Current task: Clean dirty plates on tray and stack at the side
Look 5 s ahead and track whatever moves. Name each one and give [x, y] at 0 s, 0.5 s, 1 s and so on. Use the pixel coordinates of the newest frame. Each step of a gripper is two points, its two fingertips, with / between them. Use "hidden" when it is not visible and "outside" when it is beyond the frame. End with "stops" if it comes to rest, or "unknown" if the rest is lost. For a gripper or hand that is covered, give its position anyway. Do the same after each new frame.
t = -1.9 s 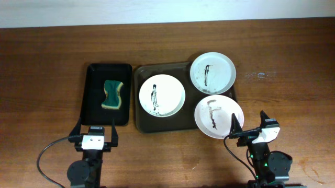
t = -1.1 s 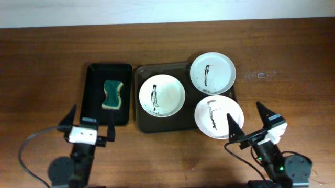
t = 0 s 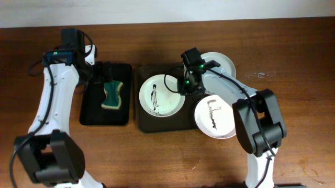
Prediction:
green and yellow sponge: [113, 95] [113, 96] [115, 78] [151, 96] [166, 91] [155, 95] [152, 92] [132, 65] [120, 62] stops
cream white plate: [162, 96] [161, 95] [161, 95] [164, 95] [167, 85] [163, 93] [163, 95] [164, 92] [167, 78] [167, 80] [167, 91]
robot's left gripper: [86, 82]/[112, 78] [103, 95]/[116, 94] [116, 75]/[116, 75] [155, 93]/[155, 93] [170, 90]/[170, 90] [153, 89]/[153, 89] [160, 91]/[160, 91] [132, 58]/[132, 58] [120, 54]/[120, 54] [121, 51]/[121, 51] [121, 51]/[121, 51]
robot's right gripper: [181, 91]/[184, 91] [182, 92]/[183, 92] [183, 93]/[183, 93] [184, 93]/[184, 93] [188, 90]/[188, 90] [184, 94]/[184, 94] [185, 93]/[185, 93] [185, 96]/[185, 96] [189, 72]/[189, 72] [188, 80]/[188, 80] [184, 94]/[192, 94]

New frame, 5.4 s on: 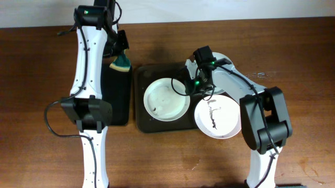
green and yellow sponge: [121, 62] [138, 75] [155, 88] [162, 84] [161, 84] [151, 85] [151, 90] [152, 92] [149, 87] [142, 83] [134, 79]
cream white plate: [166, 99] [166, 95] [165, 90] [166, 88] [164, 89] [164, 91] [166, 90] [168, 90] [170, 88] [173, 86] [177, 84]
robot's left gripper: [122, 54]/[122, 54] [149, 71]/[149, 71] [160, 88]/[160, 88] [165, 81]/[165, 81] [164, 82]/[164, 82] [153, 84]/[153, 84] [141, 66]/[141, 66] [154, 83]/[154, 83] [150, 87]/[150, 87] [160, 82]/[160, 82] [132, 73]/[132, 73]
robot's right gripper: [187, 92]/[189, 92] [185, 93]/[185, 93] [186, 93]/[186, 93] [187, 92]/[187, 92] [186, 92]/[186, 92] [185, 93]/[185, 93] [188, 91]/[189, 91] [189, 92]/[189, 92] [189, 92]/[189, 92] [189, 91]/[189, 91] [197, 81]/[197, 81]

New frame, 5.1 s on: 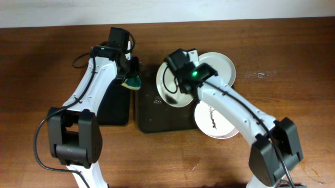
green and yellow sponge: [132, 78] [132, 78] [132, 78] [132, 78] [132, 78] [132, 78] [133, 79] [143, 84] [149, 86] [154, 87] [161, 92]
cream white plate: [177, 84] [183, 66] [198, 74] [270, 82] [264, 89] stops
pale pink plate: [219, 116] [219, 116] [219, 116] [219, 116] [219, 116] [213, 114] [178, 101] [168, 100] [168, 98] stops
robot's left gripper: [132, 73]/[132, 73] [132, 73]/[132, 73] [132, 73]/[132, 73] [132, 72]/[132, 72] [132, 72]/[132, 72] [132, 73]/[132, 73] [132, 74]/[132, 74] [145, 78]/[145, 78] [160, 88]/[160, 88] [170, 108]/[170, 108] [155, 85]/[155, 85]
robot's right gripper: [197, 78]/[197, 78] [197, 65]/[197, 65] [221, 75]/[221, 75] [286, 101]/[286, 101] [244, 106]/[256, 111] [238, 122]/[238, 122] [195, 97]/[195, 97] [188, 97]/[195, 98] [189, 101]/[189, 101] stops

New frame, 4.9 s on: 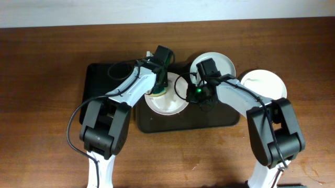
green and yellow sponge: [158, 88] [164, 100] [161, 98] [155, 86] [147, 77] [144, 73] stops
pale pink plate: [167, 93] [166, 102] [165, 101] [166, 99] [173, 95] [182, 87] [223, 76] [257, 83] [263, 90] stops
pale grey-blue plate: [213, 73] [213, 73] [213, 73] [213, 73] [213, 73] [213, 73] [213, 73] [213, 73] [213, 73] [192, 85] [180, 96]
robot's left gripper: [154, 82]/[154, 82] [171, 87]/[171, 87] [172, 104]/[172, 104] [148, 86]/[148, 86] [150, 64]/[150, 64] [143, 63]/[143, 63] stops
robot's right gripper: [188, 99]/[188, 99] [189, 100]/[189, 100] [187, 102]/[187, 102] [187, 101]/[187, 101] [199, 88]/[199, 88] [200, 73]/[200, 73] [219, 81]/[219, 81] [289, 96]/[290, 96] [232, 78]/[241, 83] [212, 96]/[212, 96] [187, 82]/[198, 77]

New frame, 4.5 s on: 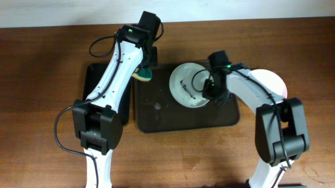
green and yellow sponge: [143, 72] [143, 72] [143, 72] [144, 75] [152, 84] [165, 94] [171, 96] [175, 83] [177, 84] [174, 92] [175, 86]
pale grey-blue plate: [192, 85] [180, 96] [177, 100] [179, 97] [178, 90] [178, 93] [177, 91] [176, 85] [175, 86] [175, 88] [178, 81]
robot's left gripper: [143, 64]/[143, 64] [143, 64]/[143, 64] [143, 64]/[143, 64] [143, 64]/[143, 64] [154, 76]/[154, 76] [166, 85]/[166, 85] [177, 100]/[177, 100] [175, 72]/[175, 72] [181, 84]/[181, 84] [157, 84]/[157, 84] [177, 84]/[177, 84]
robot's right gripper: [212, 96]/[212, 96] [187, 82]/[198, 77] [192, 85]/[193, 85] [196, 92]/[203, 92] [199, 92]/[199, 92] [198, 91]/[198, 91] [198, 91]/[199, 92] [197, 91]/[197, 91] [196, 91]/[196, 91] [193, 92]/[193, 92] [197, 91]/[197, 91]

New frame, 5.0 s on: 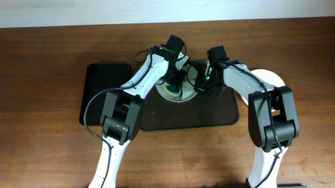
green and yellow sponge: [175, 86] [166, 79] [156, 72] [151, 68] [151, 68] [143, 66] [125, 62] [109, 87] [114, 92] stops
pale grey-blue plate: [178, 81] [191, 83] [204, 84] [212, 81] [227, 74] [253, 77] [263, 90] stops
robot's left gripper: [177, 84]/[177, 84] [158, 64]/[158, 64] [153, 60]/[153, 60] [153, 60]/[153, 60] [153, 60]/[153, 60] [153, 60]/[153, 60] [131, 52]/[131, 52] [106, 95]/[127, 89] [92, 53]/[119, 48] stops
robot's right gripper: [197, 91]/[197, 91] [191, 87]/[197, 89] [215, 89]/[215, 89] [228, 75]/[228, 75] [227, 84]/[227, 84] [289, 96]/[289, 96] [254, 78]/[273, 88] [241, 77]/[262, 84] [257, 97]/[288, 105] [250, 95]/[282, 94] [234, 115]/[261, 112]

